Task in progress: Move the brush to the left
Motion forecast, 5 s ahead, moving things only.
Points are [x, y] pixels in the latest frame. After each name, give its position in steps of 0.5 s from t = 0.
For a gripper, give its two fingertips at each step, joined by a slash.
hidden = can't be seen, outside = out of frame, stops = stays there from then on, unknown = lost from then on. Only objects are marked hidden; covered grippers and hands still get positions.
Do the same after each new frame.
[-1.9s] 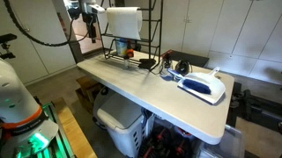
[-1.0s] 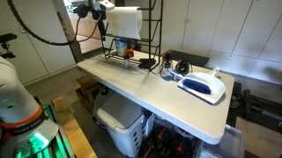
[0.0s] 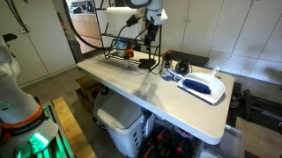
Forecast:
blue and white hand brush: [192, 83] [192, 83] [192, 83] [192, 83] [192, 83] [192, 83] [192, 83] [194, 82] [194, 81] [191, 80] [185, 78]
gripper: [149, 50]/[153, 42] [158, 62]/[164, 54] [162, 62]/[169, 55] [167, 70]/[171, 62] [170, 75]/[173, 67] [171, 76]/[174, 70] [172, 76]/[174, 71] [175, 74]/[176, 72] [175, 72]/[177, 69] [174, 68]/[177, 64] [166, 68]/[168, 64]

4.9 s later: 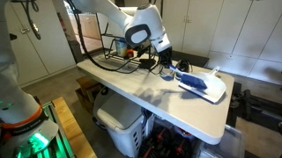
blue and white hand brush: [189, 79] [173, 76] [159, 72] [150, 66] [138, 67] [127, 63] [127, 64] [127, 68] [126, 72] hidden hidden
gripper: [168, 68]/[170, 65] [159, 68]/[160, 64] [157, 64]/[157, 59] [148, 57]/[147, 52] [135, 60]/[135, 56] [128, 56]/[128, 52] [128, 57]/[128, 53] [130, 63]/[130, 59] [135, 73]/[136, 68] [139, 76]/[139, 72] [141, 76]/[141, 72]

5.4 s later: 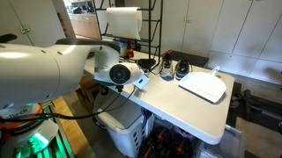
gripper: [141, 74]/[141, 69] [141, 72]/[141, 68] [141, 72]/[141, 68] [141, 72]/[141, 68] [142, 72]/[141, 68] [143, 71]/[142, 66] [143, 74]/[143, 69] [143, 75]/[142, 69] [144, 79]/[141, 66] [144, 83]/[141, 70] [141, 85]/[137, 72]

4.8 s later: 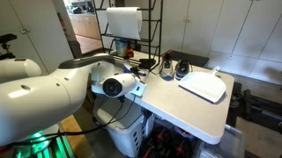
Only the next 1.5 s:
gripper: [142, 84]/[138, 72] [140, 83]/[135, 71] [142, 75]/[136, 64] [139, 69]/[133, 61]

